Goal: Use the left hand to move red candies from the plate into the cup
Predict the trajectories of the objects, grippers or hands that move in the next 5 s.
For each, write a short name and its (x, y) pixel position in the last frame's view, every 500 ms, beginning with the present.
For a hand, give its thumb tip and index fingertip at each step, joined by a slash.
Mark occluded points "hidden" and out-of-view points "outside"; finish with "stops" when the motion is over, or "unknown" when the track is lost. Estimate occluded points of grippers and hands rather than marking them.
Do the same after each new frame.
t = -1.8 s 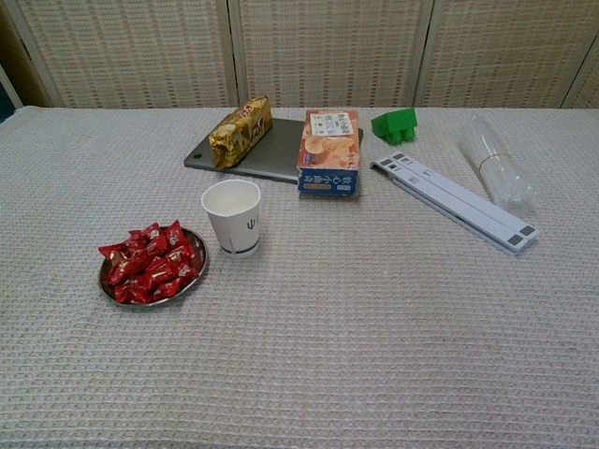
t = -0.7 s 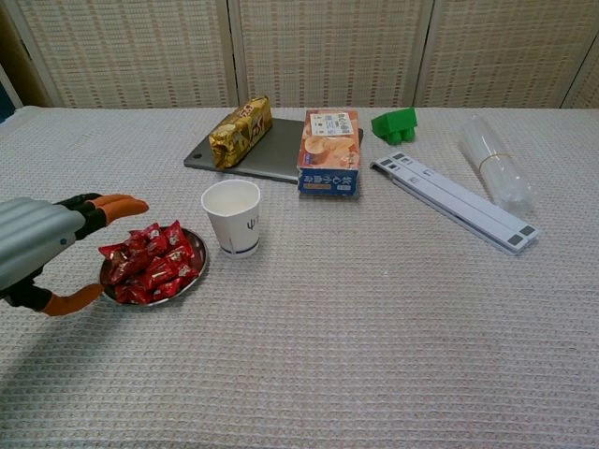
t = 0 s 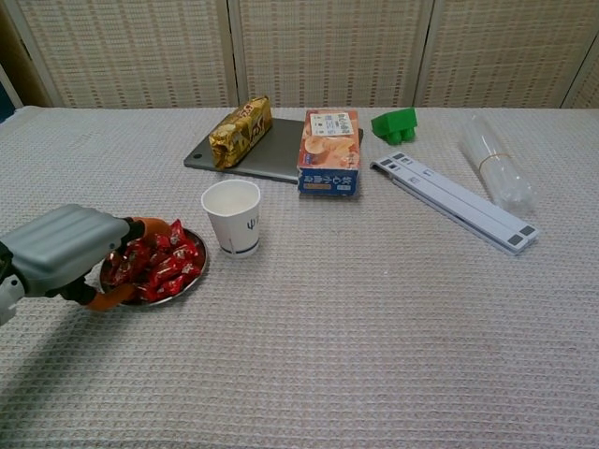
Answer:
red wrapped candy: (130, 265) (127, 268) (126, 267) (125, 229) (180, 194) (231, 176) (245, 179) (230, 221) stops
red wrapped candy: (115, 260) (111, 274) (107, 278) (107, 281) (107, 282) (107, 282) (107, 282) (107, 282) (107, 282) hidden hidden
red wrapped candy: (137, 287) (134, 282) (132, 279) (132, 274) stops
red wrapped candy: (135, 247) (130, 252) (126, 253) (124, 252) (124, 252) (124, 252) hidden (124, 252) (124, 252) hidden hidden
left robot hand: (136, 290)/(170, 233) (140, 288)/(156, 259) (144, 277)/(149, 264) (145, 236)/(146, 224) (196, 201)/(197, 190) (244, 184)/(244, 173) (255, 189)/(267, 166) (230, 211)/(261, 158) (169, 265)/(209, 197) (156, 295)/(197, 232) (162, 284)/(197, 247)

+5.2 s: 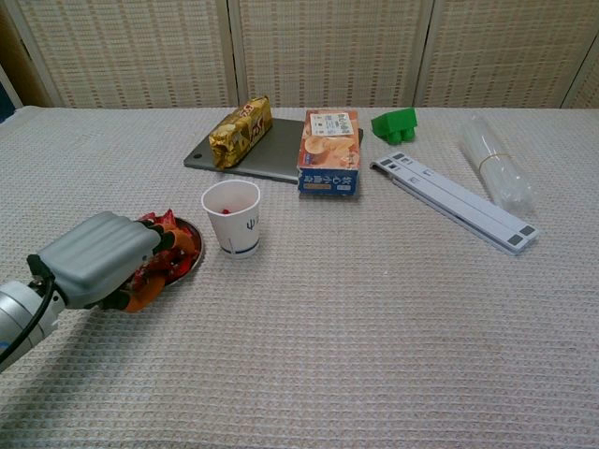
red wrapped candy: (173, 254) (168, 256) (167, 253) (167, 253) (166, 256) (160, 260) (156, 256) (145, 237) (176, 175) (252, 188) (246, 195)
red wrapped candy: (132, 273) (123, 272) (120, 262) (123, 262) (125, 263) hidden (119, 266) stops
red wrapped candy: (157, 264) (152, 263) (150, 257) (150, 257) (152, 256) (154, 251) stops
left robot hand: (163, 279)/(194, 253) (154, 282)/(181, 252) (153, 274)/(179, 243) (156, 274)/(181, 243) (159, 275)/(178, 249) (156, 272)/(165, 255) (155, 266)/(157, 251) (148, 245)/(146, 230) (182, 182)/(181, 166) (255, 195)/(257, 179) (248, 202)/(251, 187)

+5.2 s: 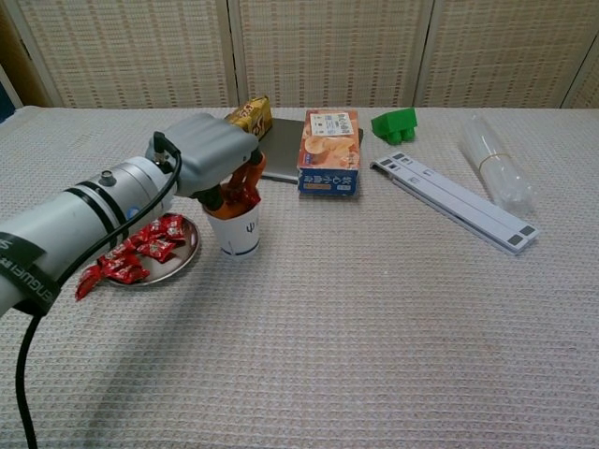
red wrapped candy: (243, 197) (241, 195) (237, 202) (237, 211) stops
red wrapped candy: (89, 282) (89, 282) (89, 282) (89, 282) (89, 282) (89, 282) (90, 281) (88, 275) (84, 268) (92, 249) (106, 221)
red wrapped candy: (119, 266) (119, 266) (119, 266) (119, 266) (119, 266) (119, 266) (119, 266) (114, 271) (111, 274) (120, 258) (134, 231)
left robot hand: (245, 205)/(249, 190) (241, 203)/(245, 187) (237, 198)/(255, 173) (239, 199)/(272, 162) (194, 212)/(233, 157) (115, 250)/(154, 188) (75, 291)/(104, 248) (93, 291)/(103, 266) (97, 283)/(101, 264) (106, 263)/(109, 245) (122, 235)/(119, 219)

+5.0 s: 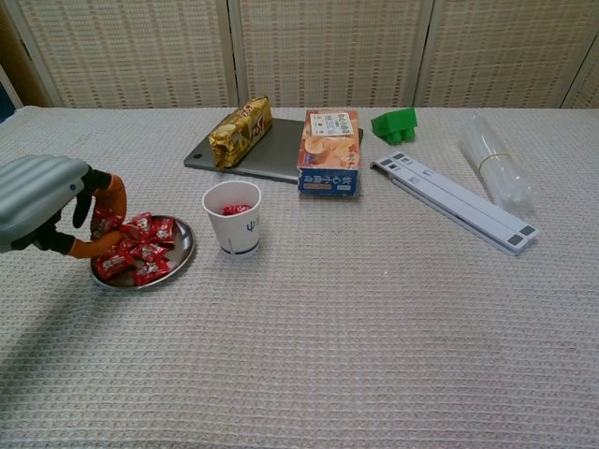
red wrapped candy: (106, 221) (172, 169) (219, 174) (221, 187) (224, 190) (229, 204) (231, 212) stops
red wrapped candy: (134, 231) (200, 182) (246, 188) (247, 194) (249, 198) (244, 206) (241, 210) stops
left robot hand: (122, 235)/(119, 219) (187, 183)/(186, 168) (234, 188)/(236, 172) (234, 198)/(244, 179) (239, 201)/(265, 139) (242, 205)/(274, 132) (233, 205)/(267, 125) (163, 230)/(197, 152) (116, 264)/(153, 202) (116, 274)/(156, 227) (131, 267)/(166, 221)

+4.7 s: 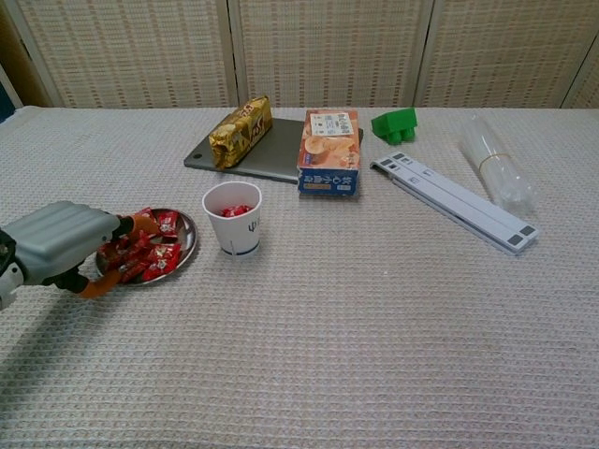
red wrapped candy: (155, 252) (150, 248) (150, 251) (147, 257) (136, 263) (134, 259) (142, 220) (219, 201) (241, 190) (232, 195) (233, 195)
red wrapped candy: (111, 251) (114, 249) (115, 251) hidden (74, 275) stops
left robot hand: (119, 274)/(158, 232) (139, 263)/(171, 214) (146, 272)/(181, 233) (148, 272)/(169, 246) (137, 274)/(151, 258) (138, 270)/(145, 254) (148, 230)/(150, 215) (224, 211)/(227, 195) (239, 197)/(250, 182) (227, 204)/(246, 180) (181, 215)/(209, 177)

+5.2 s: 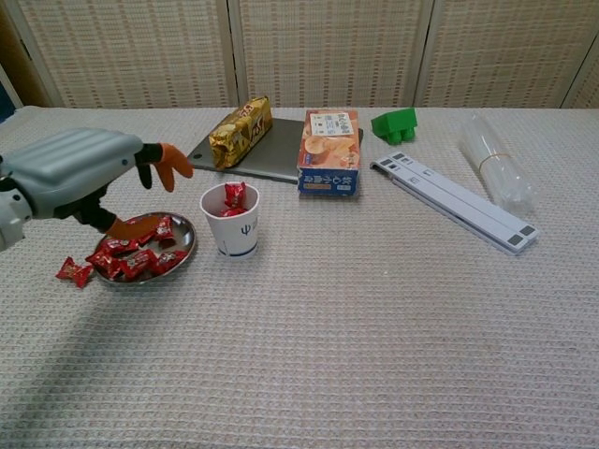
red wrapped candy: (75, 272) (75, 272) (71, 273) (65, 275) (57, 271) (114, 242) (209, 201) (234, 198) stops
left robot hand: (159, 220)/(191, 176) (96, 271)/(128, 228) (79, 278)/(106, 238) (71, 283)/(95, 250) (70, 277)/(73, 263) (128, 247)/(125, 236) (224, 206)/(221, 195) (237, 201)/(254, 172) (183, 213)/(214, 164) (117, 247)/(147, 203) (109, 266)/(138, 225)

